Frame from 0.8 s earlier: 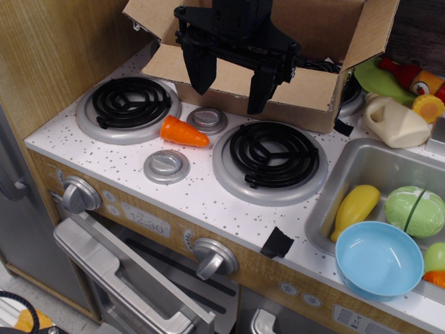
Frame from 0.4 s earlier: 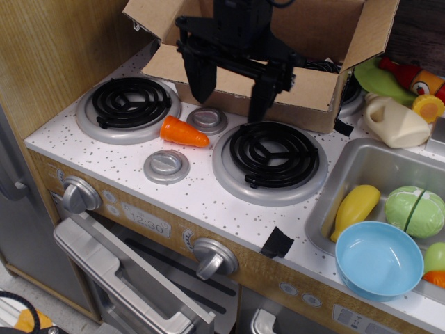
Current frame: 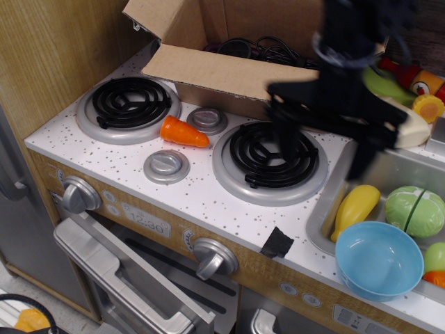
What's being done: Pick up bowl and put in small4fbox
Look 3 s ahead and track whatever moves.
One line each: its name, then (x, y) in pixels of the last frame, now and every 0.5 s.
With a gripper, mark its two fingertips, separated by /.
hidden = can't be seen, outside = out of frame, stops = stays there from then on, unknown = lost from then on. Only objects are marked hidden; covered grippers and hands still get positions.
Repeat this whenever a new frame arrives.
light blue bowl: (379, 261) (379, 261) (379, 261) (382, 257) (371, 231) (318, 149) (280, 90)
black gripper: (289, 162)/(353, 180) (318, 217)/(380, 232) (315, 241)/(372, 256) (325, 253)/(360, 261) (323, 230)/(339, 231) (270, 145)/(288, 143) (233, 84)/(250, 80)

